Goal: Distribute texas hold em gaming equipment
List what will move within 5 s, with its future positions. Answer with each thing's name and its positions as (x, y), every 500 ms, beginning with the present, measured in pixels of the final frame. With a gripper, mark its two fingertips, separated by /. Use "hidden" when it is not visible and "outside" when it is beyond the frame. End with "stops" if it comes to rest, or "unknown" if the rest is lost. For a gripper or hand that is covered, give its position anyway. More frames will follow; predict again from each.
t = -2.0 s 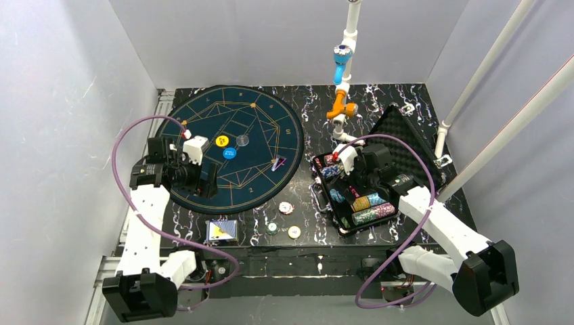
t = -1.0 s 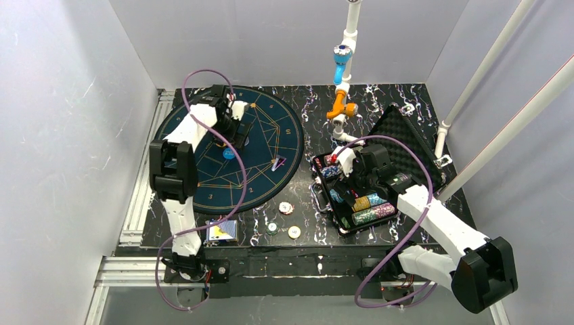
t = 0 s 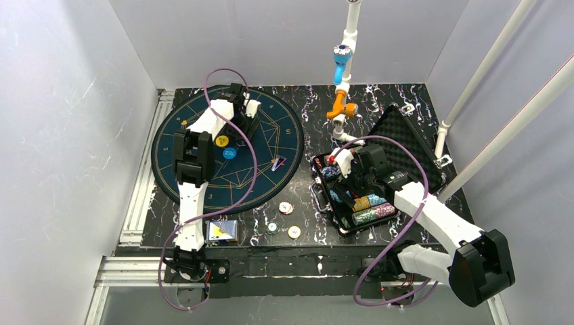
clear round dealer button: (242, 140) (242, 140) (241, 145) (240, 149) (241, 152) (241, 153) (240, 153) (219, 171) (211, 186) stops
left gripper: (237, 139)/(248, 143) (237, 138)/(248, 142) (235, 142)/(245, 146) (234, 145)/(244, 149) (236, 147)/(246, 150) (237, 147)/(247, 151) (236, 147)/(246, 151) (214, 165)/(223, 170) (206, 182)/(216, 185) (205, 184)/(215, 189) (207, 186)/(217, 190)

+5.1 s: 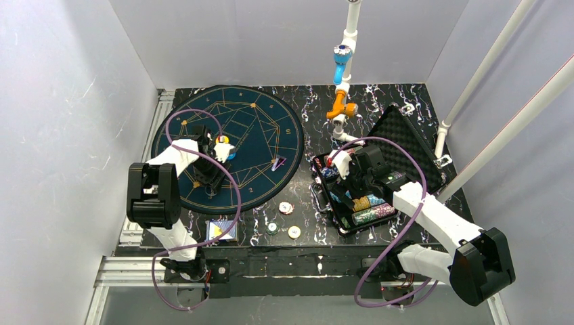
blue small blind button: (230, 154) (230, 154) (230, 154) (230, 154) (230, 154) (230, 154) (229, 154) (219, 151) (202, 145) (186, 146) (184, 146)
left gripper: (207, 186)/(217, 190) (205, 187)/(217, 193) (203, 174)/(220, 182) (208, 153)/(226, 160) (216, 155)/(232, 161) (222, 151)/(235, 155) (223, 151)/(234, 155) (213, 147)/(224, 151) (196, 142)/(207, 144) (181, 143)/(192, 144) (178, 144)/(189, 145)

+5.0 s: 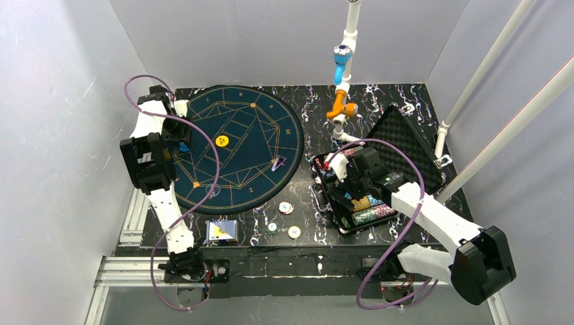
left gripper: (178, 144)/(189, 145) (178, 145)/(189, 146) (178, 147)/(188, 148) (176, 149)/(192, 151) (185, 142)/(201, 145) (195, 133)/(211, 139) (212, 137)/(227, 145) stops

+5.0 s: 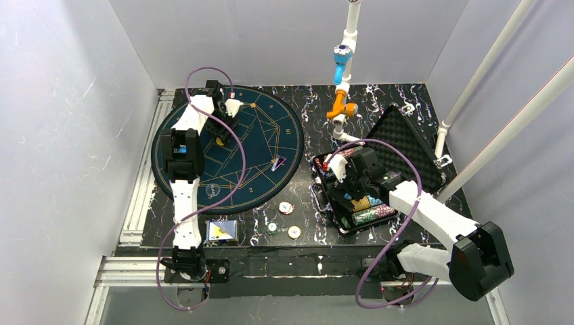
yellow big blind button: (222, 140) (223, 129) (246, 125) (265, 129) (271, 130) (273, 130) hidden (274, 130) stops
left gripper: (216, 136)/(226, 142) (217, 126)/(227, 131) (240, 123)/(250, 128) (260, 127)/(270, 132) (265, 128)/(276, 133) (264, 129)/(277, 136) (240, 138)/(256, 145) (212, 152)/(226, 154) (208, 168)/(215, 160) (205, 181)/(205, 164) (205, 181)/(204, 163)
right gripper: (335, 194)/(344, 207) (335, 194)/(344, 207) (335, 194)/(344, 207) (335, 194)/(344, 207) (335, 194)/(344, 207) (335, 194)/(344, 207) (335, 194)/(344, 207) (325, 199)/(336, 210) (302, 213)/(316, 218) (283, 225)/(300, 225) (284, 228)/(300, 227)

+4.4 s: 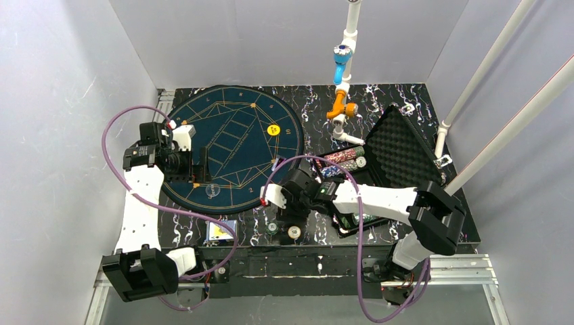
orange and white poker chip: (294, 232) hidden hidden hidden hidden hidden hidden hidden hidden (225, 198) (225, 198)
left gripper: (205, 181)/(205, 164) (205, 181)/(205, 163) (205, 180)/(204, 163) (205, 180)/(203, 162) (205, 179)/(203, 161) (199, 178)/(198, 161) (179, 178)/(184, 162) (155, 178)/(163, 158) (151, 178)/(159, 156) (153, 176)/(162, 155) (176, 168)/(191, 153)
right gripper: (283, 224)/(300, 224) (284, 227)/(300, 227) (286, 230)/(300, 229) (287, 233)/(300, 232) (288, 234)/(300, 232) (281, 228)/(292, 227) (257, 210)/(268, 210) (226, 197)/(237, 199) (221, 197)/(231, 199) (219, 195)/(235, 199) (248, 186)/(263, 193)

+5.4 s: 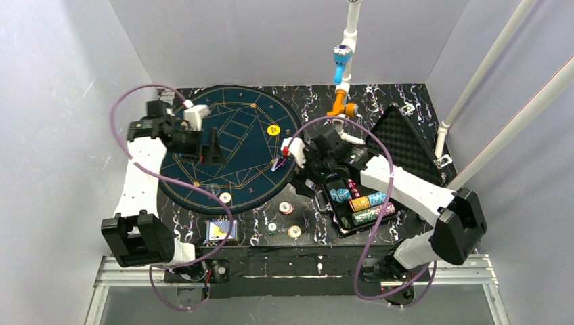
orange and white poker chip: (294, 232) (294, 232) (294, 232) hidden hidden hidden hidden hidden (170, 146) (170, 152) (172, 159)
left gripper: (206, 164)/(224, 162) (248, 203)/(259, 197) (285, 236)/(288, 224) (288, 238)/(289, 226) (288, 238)/(290, 228) (289, 239)/(290, 229) (287, 223)/(289, 214) (243, 165)/(251, 166) (183, 145)/(193, 148) (165, 150)/(176, 152) (167, 157)/(177, 159)
right gripper: (294, 186)/(309, 197) (322, 180)/(335, 192) (341, 177)/(352, 189) stops

